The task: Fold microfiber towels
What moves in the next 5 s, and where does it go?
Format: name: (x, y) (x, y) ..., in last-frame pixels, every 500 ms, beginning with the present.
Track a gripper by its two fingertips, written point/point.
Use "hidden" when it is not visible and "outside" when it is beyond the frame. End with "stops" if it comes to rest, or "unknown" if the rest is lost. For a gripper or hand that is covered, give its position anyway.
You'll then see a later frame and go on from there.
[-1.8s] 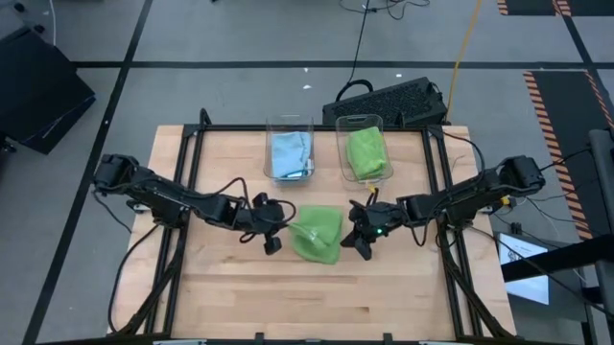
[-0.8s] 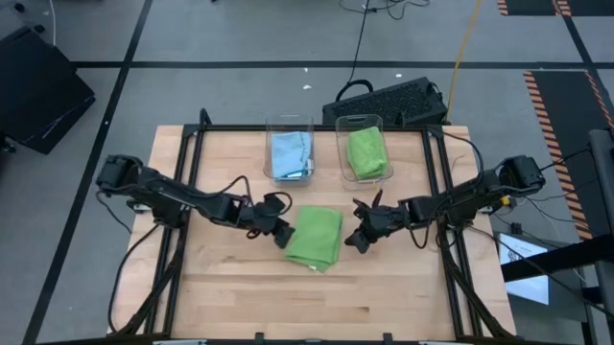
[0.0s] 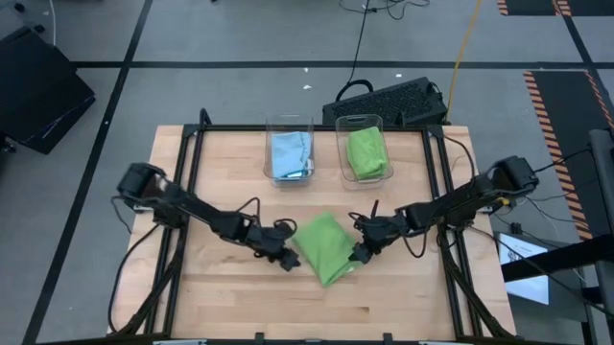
green microfiber towel: (327, 248) (328, 248) (328, 249) (327, 250) (325, 250) (324, 249) (324, 249) (326, 243) (326, 233) (322, 236) (320, 246)
robot's left gripper: (296, 262)/(302, 266) (285, 231)/(298, 238) (294, 234)/(305, 238) (297, 245)/(298, 246) (300, 240)/(300, 241) (299, 238)/(299, 239) (299, 236)/(299, 237) (299, 234)/(299, 234) (304, 210)/(304, 211) (308, 251)/(308, 252) (301, 247)/(301, 248)
robot's right gripper: (348, 259)/(353, 255) (355, 254)/(359, 250) (355, 253)/(359, 249) (328, 222)/(331, 217) (322, 220)/(325, 208) (320, 224)/(319, 210) (323, 225)/(320, 215) (325, 222)/(325, 221) (338, 203)/(338, 202) (345, 247)/(345, 247) (336, 246)/(335, 246)

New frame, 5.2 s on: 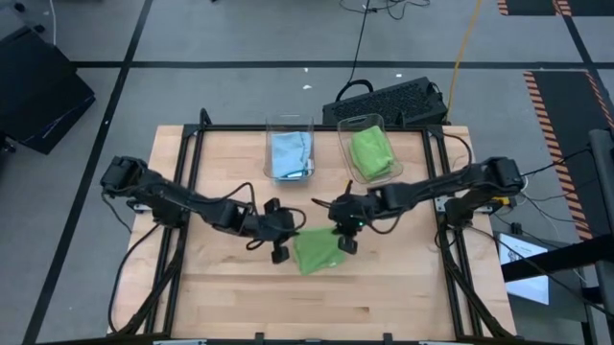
green microfiber towel: (319, 249) (321, 257) (323, 264) (328, 266) (331, 266) (332, 267) stops
robot's left gripper: (298, 234)/(298, 235) (297, 246)/(298, 246) (308, 260)/(308, 261) (309, 265)/(310, 269) (315, 259)/(318, 267) (333, 262)/(334, 265) (328, 278)/(328, 281) (337, 273)/(338, 276) (327, 277)/(328, 279) stops
robot's right gripper: (334, 233)/(334, 233) (336, 244)/(336, 244) (341, 247)/(341, 247) (344, 249)/(344, 248) (348, 257)/(346, 249) (357, 275)/(355, 262) (348, 267)/(348, 265) (351, 264)/(351, 264) (355, 255)/(359, 252) (343, 261)/(354, 259) (327, 272)/(336, 266)

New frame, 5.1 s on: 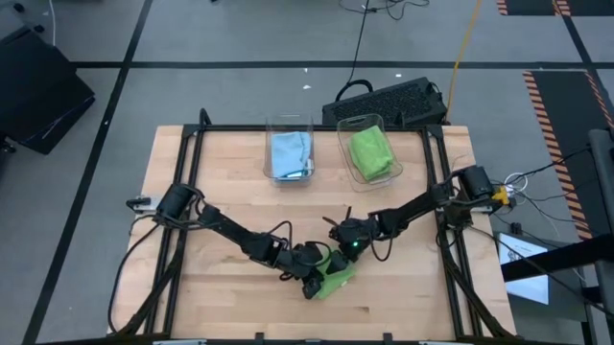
green microfiber towel: (331, 272) (330, 272) (335, 228) (340, 184) (349, 168) (360, 158) (371, 149) (373, 150) (374, 152) stops
robot's left gripper: (322, 277)/(323, 280) (322, 278)/(323, 281) (304, 251)/(306, 253) (274, 215)/(276, 218) (267, 192)/(269, 195) (266, 171)/(268, 174) (268, 155)/(271, 157) (270, 159)/(272, 161) stops
robot's right gripper: (326, 272)/(334, 266) (331, 265)/(332, 265) (332, 249)/(332, 249) (338, 190)/(338, 190) (371, 138)/(371, 138) (379, 132)/(380, 132) (374, 136)/(375, 137) (373, 139)/(374, 141) (379, 143)/(383, 151) (382, 141)/(385, 150) (390, 148)/(394, 157)

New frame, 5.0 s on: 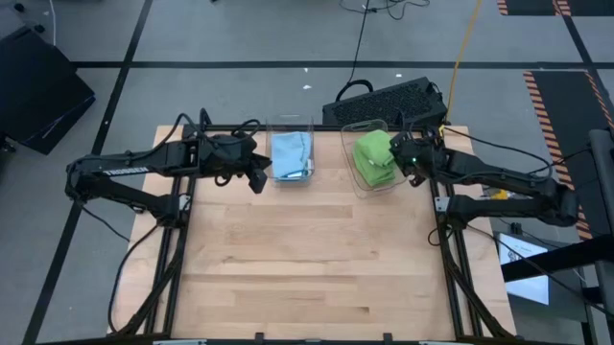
robot's right gripper: (390, 148)/(394, 157) (388, 151)/(392, 160) (381, 138)/(384, 142) (383, 136)/(384, 136) (394, 143)/(394, 143) (399, 155)/(400, 155) (392, 160)/(392, 160) (391, 170)/(391, 170) (381, 155)/(381, 155) (373, 152)/(373, 152) (367, 132)/(367, 132)

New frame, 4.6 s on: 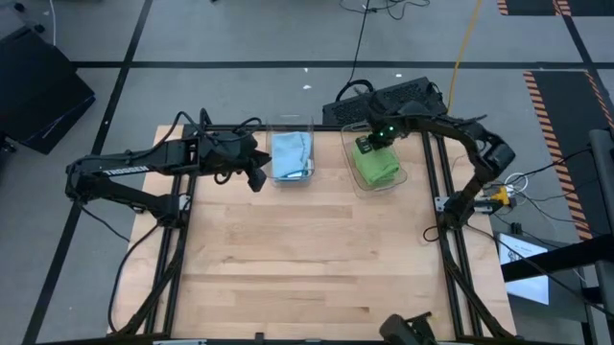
robot's left gripper: (270, 155)/(271, 158) (263, 151)/(265, 154) (258, 152)/(260, 155) (259, 152)/(260, 155) (258, 152)/(260, 154) (258, 150)/(260, 153) (252, 151)/(254, 153) (259, 160)/(259, 161) (258, 168)/(258, 169) (265, 179)/(265, 179) (260, 185)/(260, 185)
robot's right gripper: (373, 148)/(373, 148) (370, 129)/(370, 129) (385, 163)/(385, 163) (380, 202)/(380, 202) (362, 190)/(362, 190) (357, 179)/(357, 179) (355, 174)/(355, 174) (375, 167)/(375, 167) (386, 175)/(386, 175) (380, 187)/(380, 187) (384, 191)/(384, 191)

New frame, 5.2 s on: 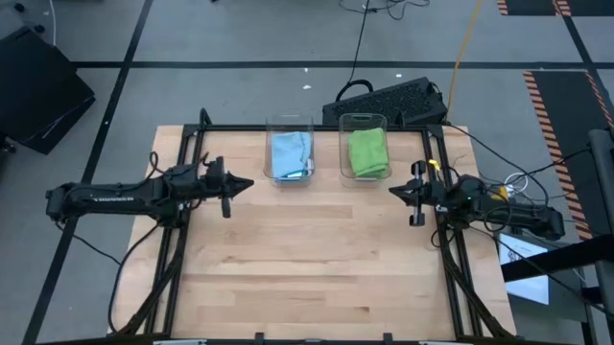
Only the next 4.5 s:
robot's left gripper: (255, 183)/(255, 183) (251, 187)/(251, 187) (249, 189)/(249, 189) (250, 198)/(250, 198) (244, 196)/(244, 196) stops
robot's right gripper: (386, 191)/(386, 191) (387, 192)/(387, 192) (385, 206)/(385, 206) stops

